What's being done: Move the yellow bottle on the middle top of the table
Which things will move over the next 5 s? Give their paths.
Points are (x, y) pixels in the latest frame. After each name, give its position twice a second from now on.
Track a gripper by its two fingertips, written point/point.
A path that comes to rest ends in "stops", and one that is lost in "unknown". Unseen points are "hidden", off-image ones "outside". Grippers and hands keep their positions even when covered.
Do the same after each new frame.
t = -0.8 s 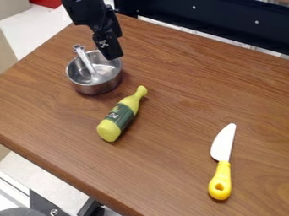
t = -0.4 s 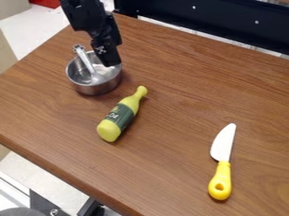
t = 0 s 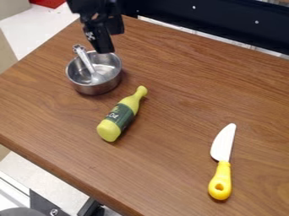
yellow olive oil bottle: (120, 116) (120, 116) (120, 116) (120, 116) (120, 116) (120, 116) (120, 116) (120, 116) (121, 116) (124, 114) (143, 102)
black robot gripper: (107, 52)/(118, 34) (110, 47)/(137, 34) (113, 50)/(149, 45) (110, 57)/(145, 58) (107, 61)/(140, 63) (112, 70)/(145, 74) (122, 81)/(154, 88) (130, 90)/(160, 99) (133, 100)/(162, 110) (131, 102)/(153, 108) (142, 91)/(161, 93)

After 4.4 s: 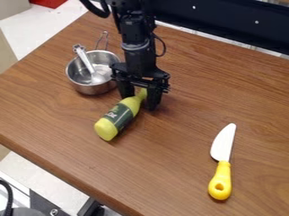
yellow olive oil bottle: (120, 116) (139, 104) (158, 92) (177, 80) (193, 77) (209, 77) (217, 80) (215, 82) stops
black robot gripper: (129, 104)/(151, 110) (140, 93)/(159, 96) (151, 82)/(167, 81) (163, 71)/(175, 67) (175, 69)/(186, 64) (191, 69)/(201, 65) (199, 71)/(209, 67) (192, 73)/(211, 68) (187, 76)/(215, 70) (188, 75)/(216, 66) (189, 61)/(218, 51)

